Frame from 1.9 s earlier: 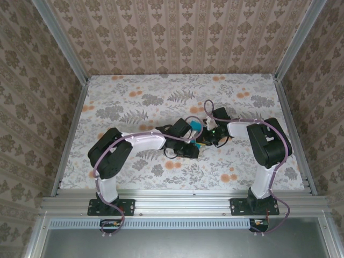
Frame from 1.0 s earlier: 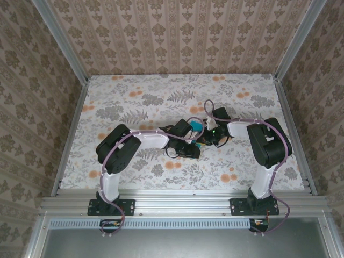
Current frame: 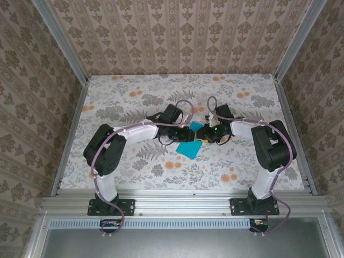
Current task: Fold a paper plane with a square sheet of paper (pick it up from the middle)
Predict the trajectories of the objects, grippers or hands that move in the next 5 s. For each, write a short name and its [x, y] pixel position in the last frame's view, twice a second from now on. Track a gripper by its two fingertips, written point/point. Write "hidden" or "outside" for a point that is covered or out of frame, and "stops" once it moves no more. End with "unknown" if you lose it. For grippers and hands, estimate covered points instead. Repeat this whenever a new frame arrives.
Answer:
turquoise paper sheet: [192, 140] [192, 140] [192, 139] [192, 139] [192, 139] [192, 139] [191, 138] [190, 136] [188, 134] [189, 132] [189, 130]
robot's left gripper: [191, 140]/[194, 140] [189, 142]/[192, 142] [189, 140]/[191, 140] [189, 140]/[192, 140] [189, 139]/[192, 138] [187, 138]/[191, 137] [179, 136]/[188, 134] [176, 140]/[185, 137] [182, 132]/[188, 128] [185, 131]/[191, 126] [188, 130]/[193, 125]
robot's right gripper: [196, 138]/[199, 139] [198, 136]/[203, 138] [199, 141]/[204, 144] [197, 141]/[202, 144] [196, 142]/[201, 144] [195, 141]/[200, 144] [192, 144]/[194, 144] [191, 139]/[192, 139] [191, 135]/[191, 135] [191, 132]/[191, 132] [193, 131]/[193, 131]

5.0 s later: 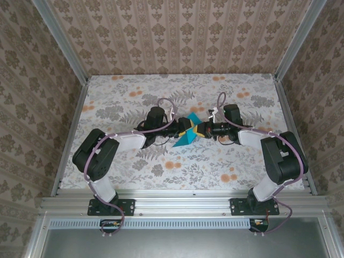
turquoise paper sheet: [189, 130] [190, 129] [191, 129] [191, 128] [192, 127] [192, 128] [192, 128] [195, 127] [221, 128] [215, 132] [201, 136]
robot's left gripper: [188, 130]/[193, 125] [190, 130]/[193, 127] [190, 130]/[192, 129] [190, 130]/[191, 129] [191, 127]/[192, 126] [192, 127]/[193, 126] [190, 129]/[192, 128] [183, 129]/[189, 125] [175, 129]/[182, 124] [171, 137]/[179, 133] [162, 147]/[170, 143]
robot's right gripper: [193, 131]/[193, 131] [194, 132]/[194, 132] [194, 132]/[195, 133] [198, 130]/[201, 135] [196, 132]/[199, 139] [194, 130]/[195, 135] [195, 131]/[195, 133] [198, 133]/[198, 133] [223, 134]/[224, 134] [218, 139]/[219, 138] [190, 149]/[196, 146]

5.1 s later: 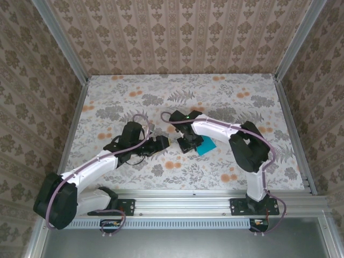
robot's left gripper: [161, 148]/[170, 144] [177, 138]/[184, 135] [197, 141]/[201, 140] [195, 146]/[197, 146] [193, 146]/[194, 146] stops
robot's right gripper: [187, 150]/[193, 147] [206, 141]/[214, 142] [212, 142]/[220, 145] [212, 141]/[219, 144] [210, 141]/[217, 145] [205, 138]/[212, 140] [202, 141]/[210, 143] [198, 143]/[205, 145] [197, 145]/[203, 149] [198, 143]/[203, 148] [199, 136]/[204, 142]

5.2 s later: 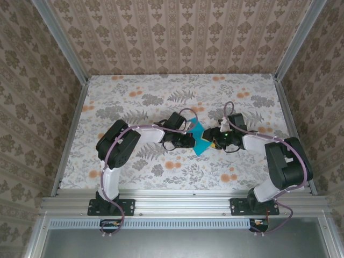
turquoise paper sheet: [199, 137] [199, 137] [198, 136] [197, 136] [195, 136] [192, 136] [189, 136] stops
robot's left gripper: [193, 146]/[194, 146] [193, 146]/[194, 146] [193, 146]/[194, 146] [193, 146]/[194, 146] [193, 146]/[194, 146] [191, 147]/[192, 146] [182, 140]/[185, 140] stops
robot's right gripper: [201, 137]/[206, 142] [207, 142]/[210, 144] [209, 143]/[210, 143] [204, 141]/[204, 141] [198, 140]/[198, 140] [196, 140]/[197, 140] [194, 140]/[195, 140] [192, 140]/[192, 140] [189, 141]/[189, 141] stops

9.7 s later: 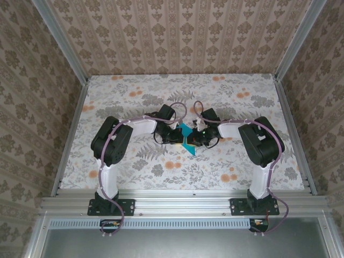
robot's right gripper: [186, 144]/[187, 144] [188, 141]/[190, 141] [188, 139]/[189, 140] [188, 138]/[189, 139] [188, 135]/[189, 135] [188, 135]/[190, 135] [190, 143]/[191, 143] [187, 145]/[188, 145] [188, 150]/[189, 150] [188, 152]/[189, 152] [186, 155]/[187, 155]

